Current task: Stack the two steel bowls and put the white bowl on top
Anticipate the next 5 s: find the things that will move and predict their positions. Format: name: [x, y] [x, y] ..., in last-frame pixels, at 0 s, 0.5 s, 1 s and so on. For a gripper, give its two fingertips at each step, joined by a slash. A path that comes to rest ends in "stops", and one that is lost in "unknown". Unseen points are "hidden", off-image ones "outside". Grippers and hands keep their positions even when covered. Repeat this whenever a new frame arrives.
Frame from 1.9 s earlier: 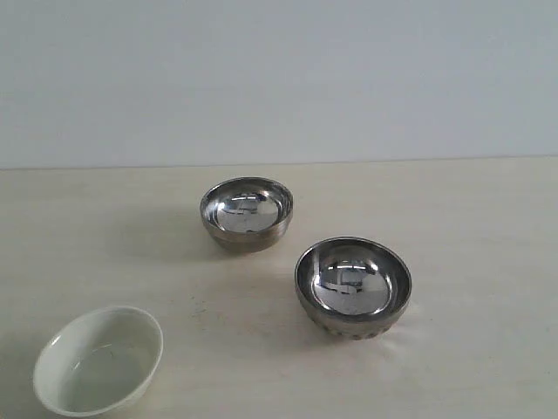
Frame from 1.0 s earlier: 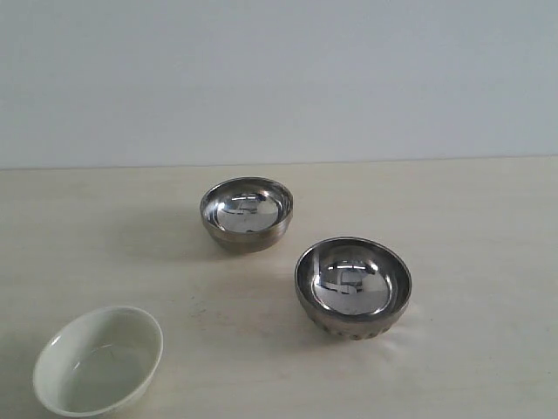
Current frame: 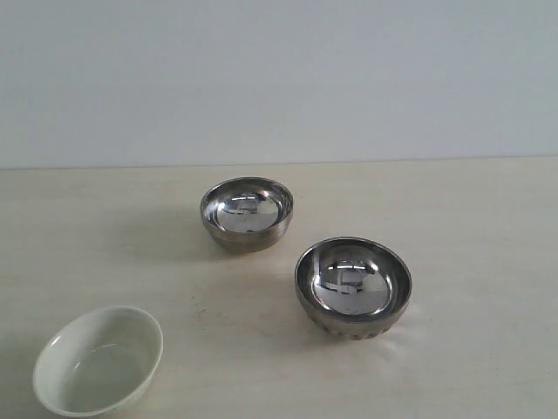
robot's left gripper: outside outside outside outside [93, 180]/[95, 179] [136, 188]/[168, 183] [176, 194]/[205, 188] [199, 209]/[227, 204] [199, 215]/[226, 210] [202, 227]/[228, 222] [218, 219]/[221, 218]

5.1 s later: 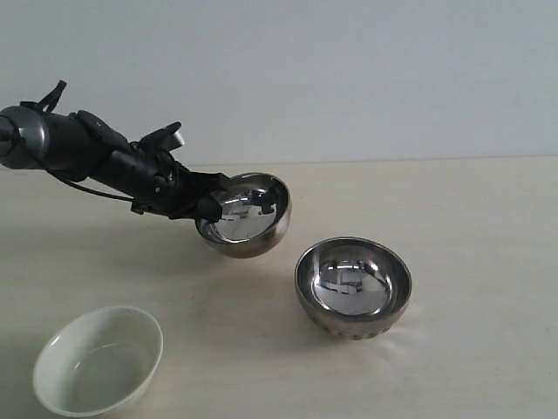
smooth steel bowl: [243, 215] [203, 209] [229, 264] [235, 310] [242, 326] [245, 342] [240, 348] [237, 354] stops
robot's left gripper: [220, 217]/[223, 216] [175, 204]/[179, 204] [196, 245]/[199, 246] [206, 285]/[210, 285] [213, 302]/[217, 302] [215, 321]/[218, 322] [211, 326]/[215, 327] [209, 331]/[213, 332] [208, 332]/[213, 334] [196, 327]/[226, 336] [211, 254]/[242, 259]

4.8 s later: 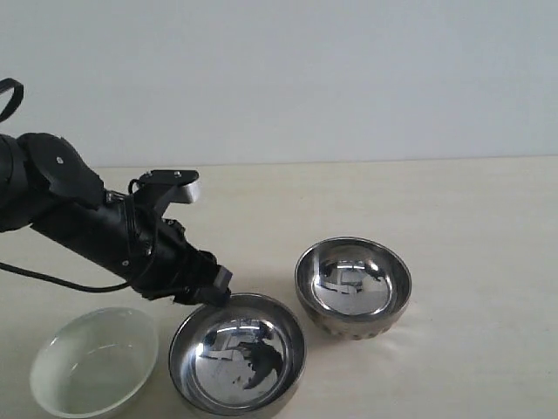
dimpled steel bowl: [353, 288] [353, 288] [353, 288] [349, 289] [342, 289] [347, 283] [353, 261] [305, 239] [224, 285] [217, 310] [226, 328]
robot's left gripper: [200, 292]/[230, 301] [227, 214]/[257, 217] [278, 227]/[307, 237] [289, 272]/[316, 285] [303, 279]/[307, 281] [308, 273]/[310, 274] [320, 245]/[323, 246] [269, 201]/[272, 202] [176, 258]/[179, 259] [187, 274]/[190, 275] [195, 302]/[198, 303]

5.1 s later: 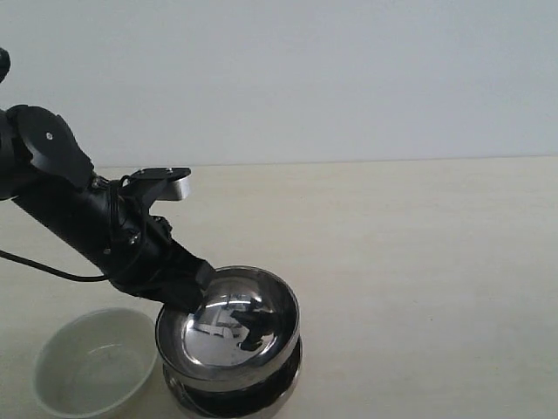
dimpled steel bowl: [228, 333] [231, 331] [233, 335] [235, 345] [235, 351] stops
white bowl: [95, 363] [95, 363] [95, 363] [95, 363] [95, 363] [95, 363] [95, 363] [96, 363] [98, 364] [100, 365] [74, 326]
robot's left gripper: [195, 306]/[198, 306] [202, 304]/[205, 304] [196, 317]/[199, 317] [195, 316]/[200, 317] [185, 317]/[211, 324] [145, 279]/[171, 288] [49, 312]/[80, 320] [52, 335]/[81, 344] [59, 354]/[88, 362] [71, 363]/[79, 365] [30, 308]/[33, 308]

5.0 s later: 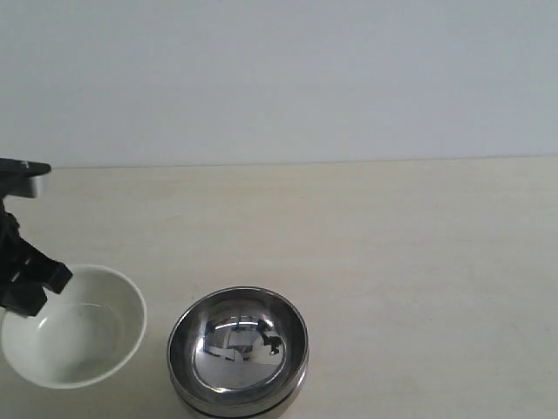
white bowl: [74, 326] [120, 272] [217, 296] [233, 320] [232, 336] [236, 346] stops
robot's left gripper: [30, 308]/[33, 308] [79, 263]/[82, 263] [178, 282]/[181, 282] [209, 308]/[211, 309] [190, 321]/[193, 321] [189, 321]/[218, 324] [193, 305]/[222, 309] [119, 265]/[151, 268] [97, 284]/[100, 284] outside outside

